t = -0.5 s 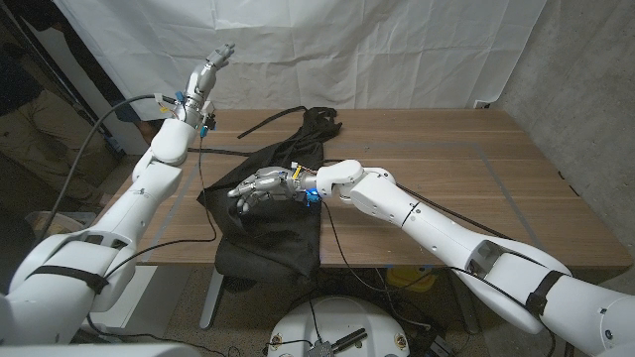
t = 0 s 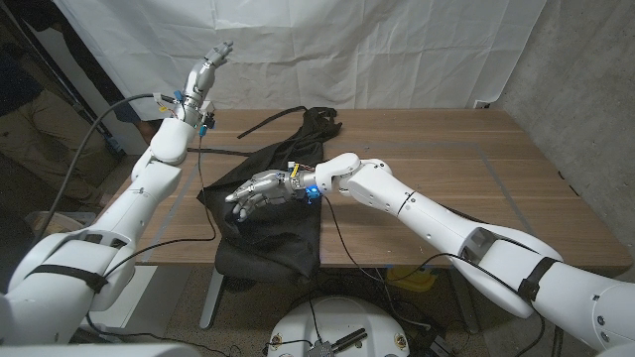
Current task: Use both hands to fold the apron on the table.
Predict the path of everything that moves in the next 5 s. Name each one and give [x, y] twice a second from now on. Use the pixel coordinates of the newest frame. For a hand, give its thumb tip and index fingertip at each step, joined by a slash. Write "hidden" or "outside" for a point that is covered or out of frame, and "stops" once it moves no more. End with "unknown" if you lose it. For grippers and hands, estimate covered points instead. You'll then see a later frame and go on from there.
left robot hand: [217, 47]/[232, 42] [216, 45]/[232, 40] [215, 44]/[231, 38] [215, 40]/[231, 33] [214, 36]/[230, 29] [215, 37]/[231, 29] [216, 39]/[232, 32] [216, 45]/[231, 39] [212, 53]/[228, 47] [209, 59]/[225, 53] [207, 65]/[222, 58]
right robot hand: [226, 199]/[234, 213] [222, 180]/[222, 211] [217, 161]/[210, 208] [210, 171]/[209, 220] [203, 182]/[209, 231] [213, 174]/[218, 215] [228, 161]/[232, 193] [245, 149]/[249, 176] [259, 136]/[261, 160] [272, 123]/[273, 144] [281, 112]/[281, 132]
human hand: outside outside outside outside outside outside outside [76, 114]/[72, 128] outside outside [54, 59]/[44, 65]

